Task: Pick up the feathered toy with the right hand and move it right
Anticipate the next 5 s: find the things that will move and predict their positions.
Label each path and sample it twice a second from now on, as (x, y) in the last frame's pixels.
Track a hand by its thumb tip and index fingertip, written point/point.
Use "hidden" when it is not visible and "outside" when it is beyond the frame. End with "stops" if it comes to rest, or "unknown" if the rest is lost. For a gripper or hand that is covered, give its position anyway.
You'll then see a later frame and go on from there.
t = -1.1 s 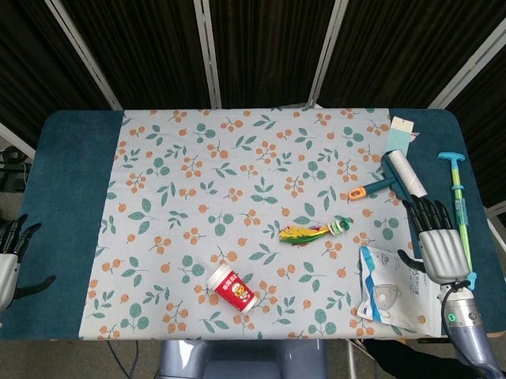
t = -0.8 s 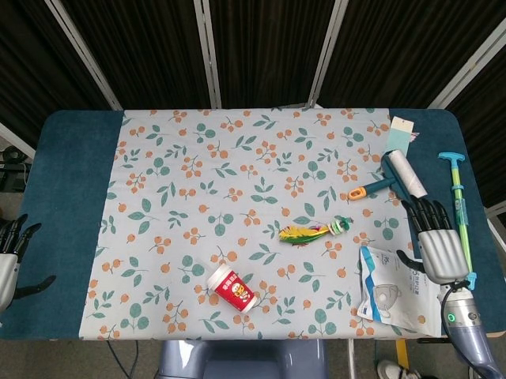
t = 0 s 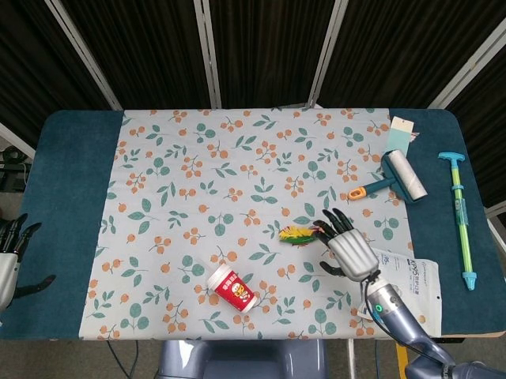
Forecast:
colorful feathered shuttlecock toy: (314, 232) (314, 232) (314, 232) (314, 232) (314, 232) (311, 231) (305, 220) (305, 195) (327, 197) (326, 195) (336, 199)
right robot hand: (320, 263)/(313, 232) (293, 249)/(285, 227) (285, 237)/(282, 223) (282, 232)/(281, 226) (281, 231)/(281, 227) (279, 226)/(279, 224) (285, 214)/(286, 213) (312, 186)/(315, 183) (324, 187)/(326, 183) (330, 187)/(333, 183) (337, 188)/(339, 182)

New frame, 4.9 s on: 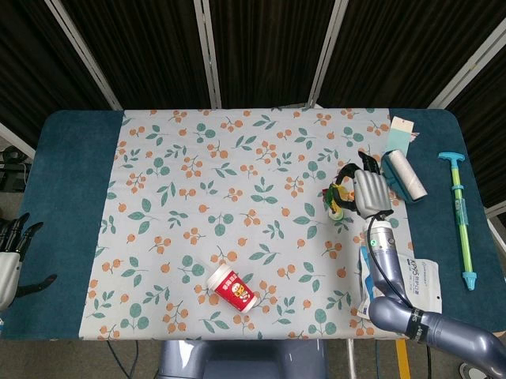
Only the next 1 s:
colorful feathered shuttlecock toy: (335, 200) (340, 196) (354, 203)
right robot hand: (334, 188)/(338, 184) (345, 190)/(345, 173) (360, 203)/(364, 168)

